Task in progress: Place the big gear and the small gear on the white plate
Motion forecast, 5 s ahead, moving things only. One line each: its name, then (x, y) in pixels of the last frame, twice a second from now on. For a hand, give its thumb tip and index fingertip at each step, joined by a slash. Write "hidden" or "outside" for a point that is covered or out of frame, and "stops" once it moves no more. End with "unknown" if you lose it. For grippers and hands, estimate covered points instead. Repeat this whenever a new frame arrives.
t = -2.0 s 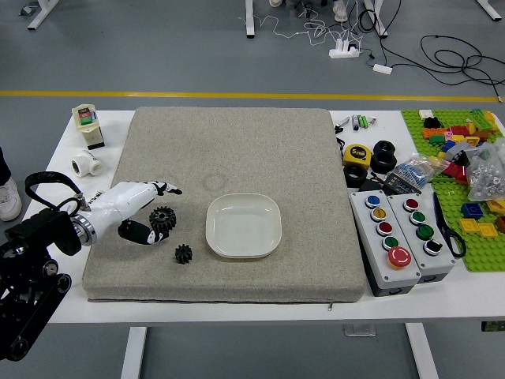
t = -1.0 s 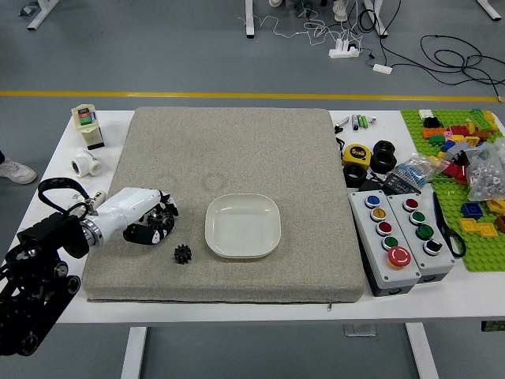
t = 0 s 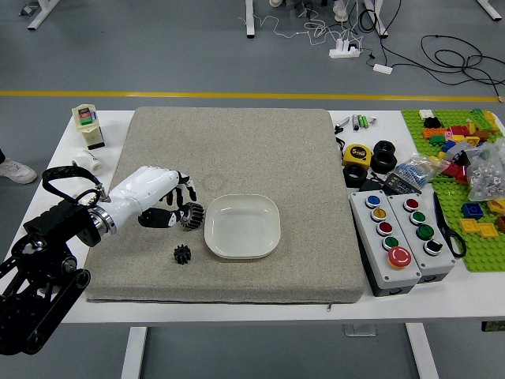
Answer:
big black gear: (192, 216) (199, 216) (200, 216) (200, 216) (200, 216) (197, 205) (213, 202) (251, 221) (260, 242) stops
white square plate: (243, 226) (252, 226) stops
left white and black robot hand: (183, 212)/(194, 199) (187, 200)/(203, 186) (193, 234)/(215, 193) (199, 232)/(219, 194) (197, 230)/(214, 205) (194, 219)/(210, 195) (209, 217)/(227, 193) (245, 235)/(267, 212) (245, 257)/(267, 206) (203, 256)/(224, 203) (186, 259)/(204, 231)

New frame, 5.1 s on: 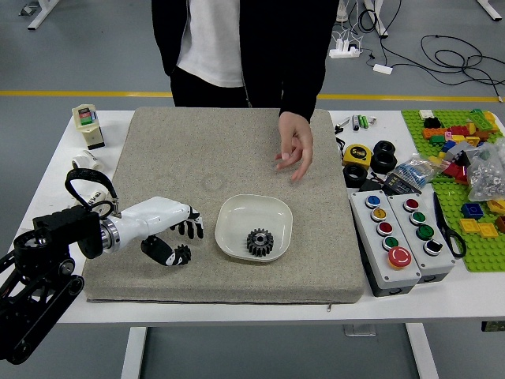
small black gear: (183, 254) (182, 253) (181, 252) (183, 242) (203, 225) (223, 212) (240, 214) (244, 226) stops
left white and black robot hand: (182, 260)/(200, 237) (180, 259)/(198, 241) (179, 258)/(195, 245) (181, 248)/(196, 237) (198, 230)/(211, 219) (218, 217)/(231, 206) (233, 215)/(250, 188) (220, 202)/(233, 151) (172, 164)/(163, 116) (128, 147)/(107, 119) (115, 142)/(103, 132)
human hand on the right: (285, 159)/(294, 179) (277, 178)/(289, 195) (270, 197)/(285, 211) (267, 187)/(278, 204) (247, 145)/(252, 165) (236, 129)/(244, 156) (230, 123)/(245, 151) (202, 106)/(216, 120) (157, 81)/(167, 84) outside outside

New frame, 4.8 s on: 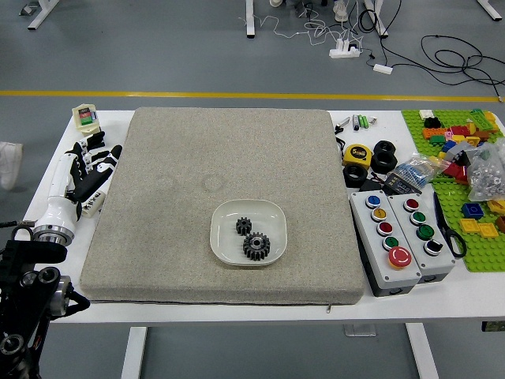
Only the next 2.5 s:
left white and black robot hand: (119, 146)/(103, 133) (109, 136)/(103, 130) (126, 139)/(134, 140) (129, 140)/(143, 143) (128, 142)/(142, 145) (130, 147)/(143, 150)

